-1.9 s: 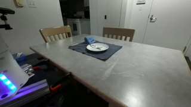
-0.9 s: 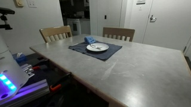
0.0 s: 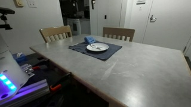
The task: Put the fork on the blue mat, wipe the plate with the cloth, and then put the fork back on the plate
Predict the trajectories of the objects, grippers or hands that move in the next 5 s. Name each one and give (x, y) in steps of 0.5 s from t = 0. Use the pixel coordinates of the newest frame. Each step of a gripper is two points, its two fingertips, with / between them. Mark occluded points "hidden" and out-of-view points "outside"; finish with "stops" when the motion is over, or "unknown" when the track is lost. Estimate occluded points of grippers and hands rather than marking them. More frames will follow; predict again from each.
gripper: (94, 9)/(79, 11) (97, 11)/(85, 14) (94, 18)/(84, 22) (93, 26)/(84, 29) (93, 27)/(84, 31) (90, 32)/(81, 35) (93, 38)/(86, 41) (96, 41)/(89, 45) (97, 43)/(90, 46) (96, 44)/(89, 48) (95, 46)/(91, 48)

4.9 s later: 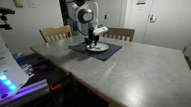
silver fork: (96, 47) (95, 47) (95, 48) (91, 45) (84, 44) (82, 46) (80, 47) stops
gripper: (95, 45)/(91, 48) (94, 46)/(93, 47) (94, 47)/(94, 47) (91, 45)/(90, 45) (84, 43)/(83, 43) (81, 46)/(80, 46) (81, 47)/(80, 47) (85, 43)/(80, 45) (89, 34)/(82, 37) (90, 33)/(83, 35) (90, 32)/(81, 34)

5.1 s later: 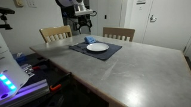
light blue cloth: (90, 40) (90, 40) (90, 40) (90, 40) (90, 40) (90, 40) (90, 40) (90, 39) (93, 37) (98, 37) (98, 40)
gripper: (90, 32)/(81, 34) (89, 34)/(80, 35) (91, 35)/(83, 36) (92, 37)/(84, 38) (91, 38)/(86, 39) (89, 39)/(87, 39) (88, 39)/(87, 39) (88, 38)/(88, 38) (92, 36)/(91, 36) (98, 35)/(97, 35) (98, 37)/(97, 37)

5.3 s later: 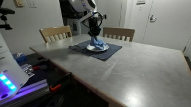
light blue cloth: (97, 43) (96, 45) (95, 45) (94, 45) (93, 45) (93, 46) (93, 46) (94, 48) (96, 49) (98, 48) (102, 47)
gripper: (96, 41)/(95, 41) (94, 43)/(94, 44) (93, 44)/(93, 44) (92, 44)/(92, 44) (91, 44)/(90, 44) (91, 45)/(91, 45) (93, 45)/(92, 45) (93, 48)/(92, 48) (95, 49)/(94, 49) (97, 49)/(96, 49) (101, 48)/(100, 48)

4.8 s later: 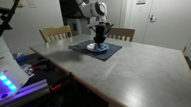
light blue cloth: (101, 48) (103, 47) (102, 46) (101, 45) (99, 45) (97, 45) (96, 45) (93, 45) (90, 46) (94, 47) (98, 47)
gripper: (99, 48)/(98, 48) (101, 48)/(101, 48) (100, 47)/(100, 47) (99, 46)/(98, 46) (98, 46)/(97, 46) (96, 46)/(95, 45) (95, 44)/(94, 44) (92, 45)/(91, 45) (89, 46)/(88, 46) (91, 49)/(90, 49) (96, 49)/(96, 49)

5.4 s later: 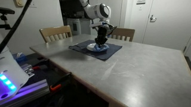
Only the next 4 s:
light blue cloth: (101, 48) (103, 47) (102, 46) (100, 46) (96, 45) (91, 46) (91, 48) (93, 49) (96, 48)
gripper: (99, 49)/(99, 49) (101, 48)/(100, 48) (101, 47)/(100, 47) (99, 46)/(98, 46) (95, 45)/(94, 44) (90, 46)/(89, 46) (89, 50)/(88, 49) (92, 50)/(92, 50) (95, 49)/(94, 50)

